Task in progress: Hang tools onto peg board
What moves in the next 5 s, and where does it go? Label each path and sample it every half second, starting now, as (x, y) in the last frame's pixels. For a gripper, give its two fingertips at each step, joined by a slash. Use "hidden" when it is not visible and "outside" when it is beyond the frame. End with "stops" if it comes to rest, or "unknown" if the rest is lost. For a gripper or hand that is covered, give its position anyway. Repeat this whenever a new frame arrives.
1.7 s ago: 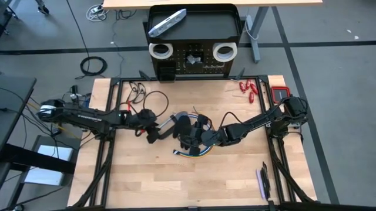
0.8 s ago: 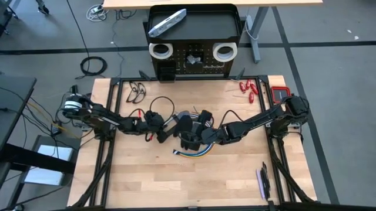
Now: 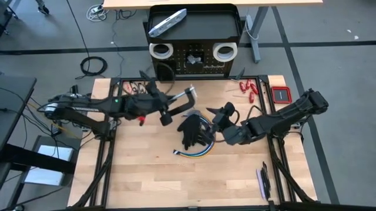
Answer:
black C-clamp: (180, 103) (186, 92) (189, 92) (192, 90) (210, 36) (218, 17) (224, 15) (226, 14) (224, 14) (223, 13) (221, 14)
robot's left gripper: (175, 96)/(176, 97) (181, 86)/(182, 87) (187, 88)/(188, 90) (178, 82)/(181, 87) (145, 83)/(149, 90) (143, 80)/(146, 88) (141, 76)/(146, 84) stops
robot's right gripper: (198, 118)/(206, 108) (189, 104)/(195, 95) (190, 96)/(193, 92) (191, 93)/(193, 90) (206, 36)/(209, 33) (216, 18)/(219, 16) (218, 15)/(222, 13) (210, 20)/(220, 16) (209, 18)/(217, 15) (209, 19)/(218, 14) (207, 15)/(216, 9)

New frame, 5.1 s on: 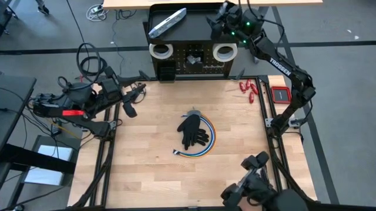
black C-clamp: (222, 13) (221, 15) (220, 16) (220, 13) (214, 16) (213, 21) (217, 19) (218, 23) stops
robot's left gripper: (142, 77)/(146, 84) (143, 76)/(147, 83) (156, 69)/(161, 75) (165, 63)/(165, 63) (165, 61)/(165, 61) (165, 61)/(165, 62) (166, 64)/(166, 65) (162, 68)/(162, 68) (156, 112)/(156, 113) (155, 133)/(155, 134) (156, 120)/(157, 121)
robot's right gripper: (207, 17)/(215, 12) (205, 19)/(212, 13) (204, 26)/(212, 19) (215, 16)/(216, 14) (213, 22)/(215, 15) (218, 17)/(227, 8) (217, 21)/(224, 17) (216, 23)/(223, 15) (202, 83)/(205, 72) (199, 126)/(202, 117) (201, 141)/(205, 134)

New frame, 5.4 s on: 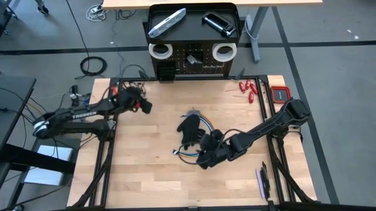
lavender pen: (260, 184) (260, 184) (260, 184) (260, 184) (260, 184) (260, 184) (259, 185) (257, 186) (255, 187) stops
robot's left gripper: (143, 97)/(147, 99) (140, 97)/(144, 98) (148, 101)/(152, 103) (162, 113)/(164, 117) (165, 122)/(166, 127) (166, 128)/(167, 133) (164, 140)/(165, 145) (166, 142)/(167, 147) (171, 146)/(172, 151) (171, 146)/(172, 151) (167, 144)/(168, 149)
robot's right gripper: (197, 151)/(202, 143) (197, 151)/(202, 144) (229, 118)/(237, 114) (238, 106)/(247, 106) (226, 115)/(234, 113) (235, 167)/(243, 164) (253, 178)/(261, 174) (254, 179)/(262, 175) (239, 181)/(246, 176) (247, 186)/(254, 180) (245, 184)/(248, 182)

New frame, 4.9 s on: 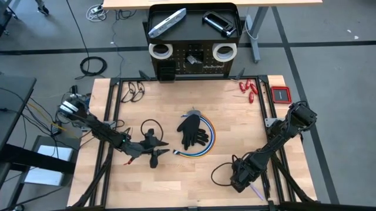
lavender pen: (254, 189) hidden (215, 171) hidden (218, 162) (218, 163) (213, 157) (202, 141) (191, 125) (177, 100) (163, 72)
robot's left gripper: (169, 145)/(170, 150) (163, 139)/(164, 144) (163, 138)/(164, 143) (163, 140)/(164, 145) (163, 139)/(164, 145) (163, 139)/(164, 144) (163, 139)/(164, 144) (164, 139)/(165, 144) stops
robot's right gripper: (245, 184)/(249, 181) (233, 177)/(234, 176) (208, 157)/(208, 157) (204, 167)/(206, 163) (207, 164)/(211, 159) (214, 167)/(219, 161) (216, 168)/(220, 163) (218, 160)/(219, 159) (197, 133)/(198, 132) (162, 87)/(163, 86) (164, 75)/(165, 75)

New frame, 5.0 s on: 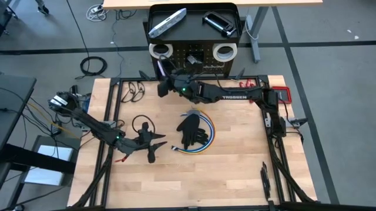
black pen: (266, 177) (266, 177) (266, 177) (266, 177) (266, 177) (266, 177) (266, 177) (264, 178) (260, 177) (257, 176) (249, 173)
black pen: (264, 185) (264, 185) (264, 185) (264, 185) (264, 185) (264, 185) (264, 185) (261, 188) (259, 188) (257, 188) (256, 189)
black pen: (267, 183) (267, 183) (267, 183) (267, 183) (267, 183) (267, 183) (267, 183) (267, 183) (262, 182) (257, 181) (254, 181)
robot's left gripper: (165, 136)/(167, 142) (160, 130)/(162, 136) (160, 130)/(161, 135) (157, 129)/(159, 135) (159, 125)/(161, 131) (167, 130)/(168, 136) stops
robot's right gripper: (164, 75)/(165, 75) (162, 75)/(164, 74) (166, 73)/(170, 72) (171, 83)/(175, 79) (209, 138)/(212, 134) (257, 180)/(262, 175) (266, 192)/(273, 184) (260, 190)/(268, 182) (241, 169)/(246, 163) (250, 173)/(255, 167) (245, 168)/(249, 164)

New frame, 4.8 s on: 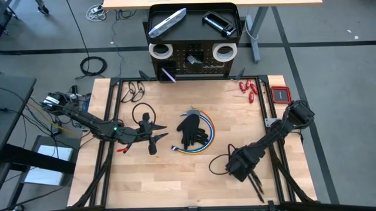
black pen: (254, 175) (242, 170) (229, 165) (217, 160) (214, 161) (213, 159) (200, 144) (181, 117) (165, 89) (158, 68) (163, 64)
robot's left gripper: (167, 127)/(168, 133) (167, 127)/(168, 133) (162, 123)/(163, 129) (164, 128)/(165, 133) (166, 129)/(167, 135) (166, 127)/(167, 132) (169, 132)/(170, 137) (163, 123)/(165, 129) (156, 120)/(157, 126) (153, 114)/(155, 120) (154, 108)/(156, 114)
robot's right gripper: (248, 171)/(252, 166) (242, 164)/(243, 162) (226, 150)/(226, 150) (211, 145)/(212, 144) (209, 158)/(211, 151) (207, 155)/(209, 151) (200, 150)/(200, 148) (174, 103)/(175, 101) (159, 77)/(161, 76) (160, 65)/(161, 63) (159, 61)/(161, 59)

